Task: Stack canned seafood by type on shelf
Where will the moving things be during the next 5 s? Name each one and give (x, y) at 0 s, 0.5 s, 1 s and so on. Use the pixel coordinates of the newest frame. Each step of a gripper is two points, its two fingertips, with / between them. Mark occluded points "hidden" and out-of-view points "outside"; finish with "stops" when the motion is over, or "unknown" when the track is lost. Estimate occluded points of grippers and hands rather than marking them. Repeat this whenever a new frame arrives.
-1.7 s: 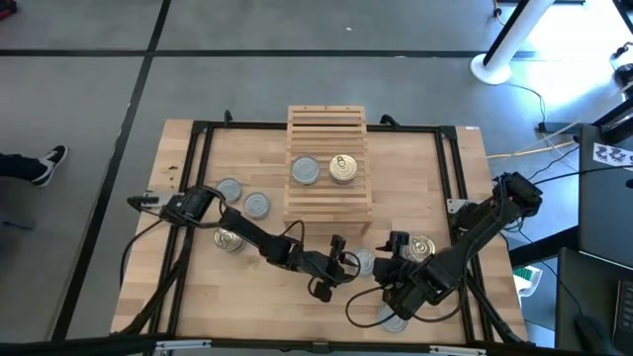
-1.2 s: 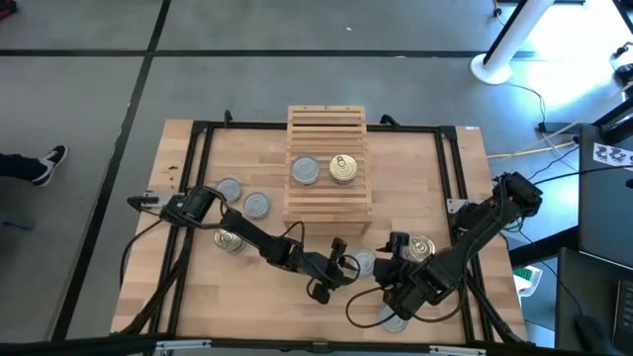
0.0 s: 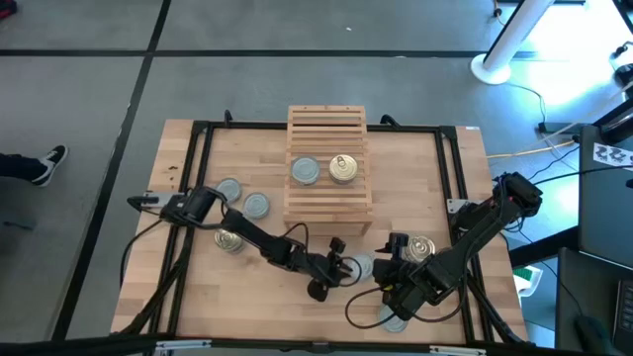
robot's right gripper: (373, 272)/(376, 252) (374, 279)/(376, 258) (373, 291)/(373, 271) (370, 288)/(371, 267) (370, 288)/(370, 268) (364, 288)/(363, 269) (362, 285)/(361, 268) (358, 285)/(357, 268) (359, 283)/(357, 267) (371, 274)/(368, 259) (371, 273)/(367, 259)

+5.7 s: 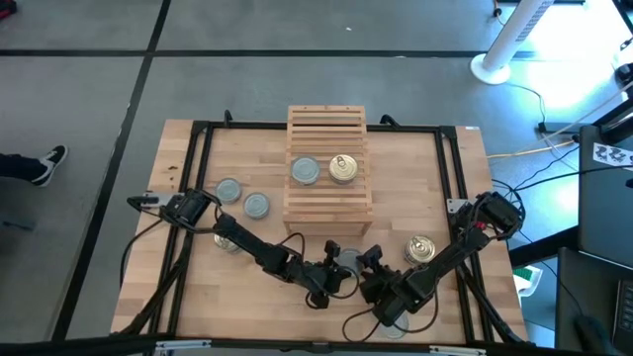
silver can: (349, 263) (349, 263) (349, 262) (348, 263) (346, 265) (338, 277) (324, 276) (303, 254) (296, 208) (305, 168) (305, 165)
robot's left gripper: (351, 275)/(351, 275) (351, 275)/(351, 275) (353, 274)/(353, 274) (353, 274)/(352, 277) (350, 280)/(347, 290) (321, 268)/(319, 280) (293, 257)/(291, 268) (270, 260)/(268, 271) stops
robot's right gripper: (360, 272)/(356, 257) (357, 274)/(354, 259) (357, 271)/(355, 263) (356, 273)/(354, 264) (353, 277)/(351, 268) (345, 287)/(343, 278) (333, 287)/(331, 277) (311, 266)/(308, 257) (304, 212)/(302, 204) (311, 178)/(308, 170) (312, 175)/(309, 166)

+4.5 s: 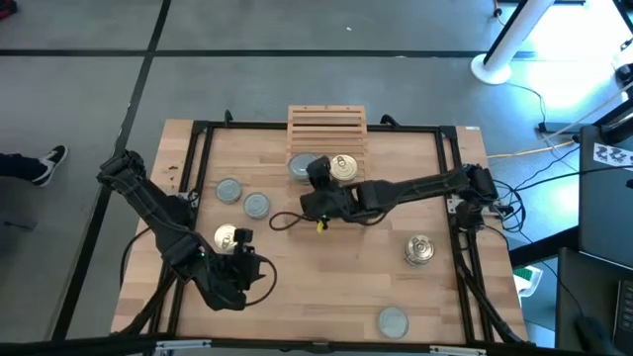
robot's left gripper: (266, 263)/(265, 275) (266, 263)/(265, 275) (266, 263)/(265, 275) (266, 263)/(265, 275) (266, 263)/(265, 275) (267, 263)/(265, 275) (267, 263)/(266, 276) (267, 263)/(266, 276) (278, 268)/(277, 281) (282, 265)/(280, 277) (306, 281)/(303, 294)
robot's right gripper: (311, 178)/(308, 170) (312, 175)/(309, 166) (312, 174)/(309, 165) (312, 177)/(309, 164) (313, 176)/(308, 163) (315, 178)/(310, 165) (319, 179)/(315, 164) (329, 193)/(326, 176) (359, 234)/(357, 216) (380, 293)/(374, 274) (387, 309)/(383, 287)

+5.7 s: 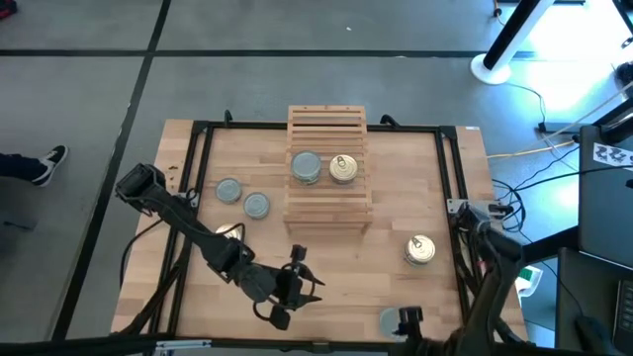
silver can: (393, 322) (393, 322) (393, 322) (393, 322) (388, 319) (376, 312) (371, 307) (367, 304) (363, 300) stops
robot's left gripper: (325, 286)/(321, 299) (339, 306)/(334, 318) (360, 309)/(355, 320) (360, 308)/(355, 319) (359, 308)/(355, 319) (359, 308)/(355, 318) (356, 306)/(351, 316) (355, 306)/(350, 316) (348, 303)/(343, 312) (351, 295)/(345, 305) (351, 290)/(346, 303)
robot's right gripper: (396, 353)/(393, 333) outside/(395, 340) (402, 352)/(400, 334) (405, 341)/(403, 325) (399, 332)/(399, 322) (381, 327)/(381, 325) (374, 320)/(374, 320) (371, 319)/(371, 319) (363, 314)/(363, 314) stops

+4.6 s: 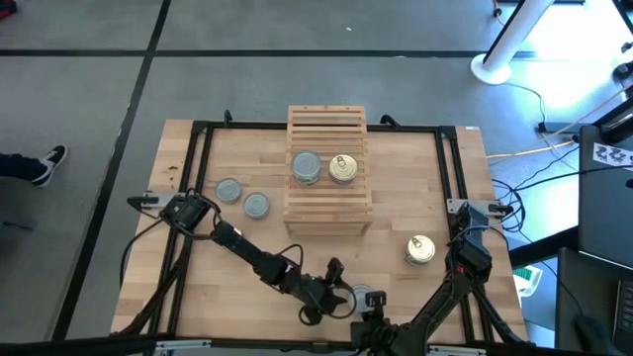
silver can: (361, 299) (361, 299) (361, 299) (361, 299) (358, 300) (353, 295) (351, 291) stops
robot's left gripper: (352, 291)/(346, 302) (351, 290)/(346, 303) (352, 287)/(346, 301) (351, 286)/(344, 303) (349, 290)/(339, 303) stops
robot's right gripper: (363, 314)/(363, 314) (363, 315)/(363, 314) (363, 315)/(363, 315) (362, 314)/(362, 314) (360, 315)/(360, 314) (353, 309)/(353, 309) (350, 305)/(350, 305) (348, 303)/(348, 303) (360, 304)/(360, 304) (370, 307)/(370, 305) (365, 310)/(364, 296)

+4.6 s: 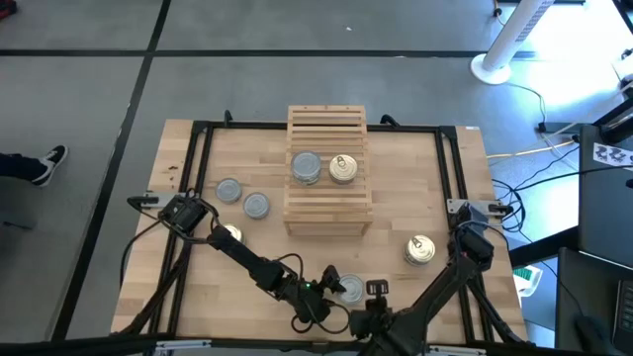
robot's right gripper: (367, 309)/(367, 304) (366, 309)/(365, 295) (360, 311)/(358, 297) (358, 313)/(356, 302) (358, 311)/(356, 301) (360, 310)/(357, 299) (357, 304)/(356, 296) (355, 297)/(355, 297) (351, 299)/(351, 299) (347, 299)/(347, 299) (344, 302)/(344, 302)

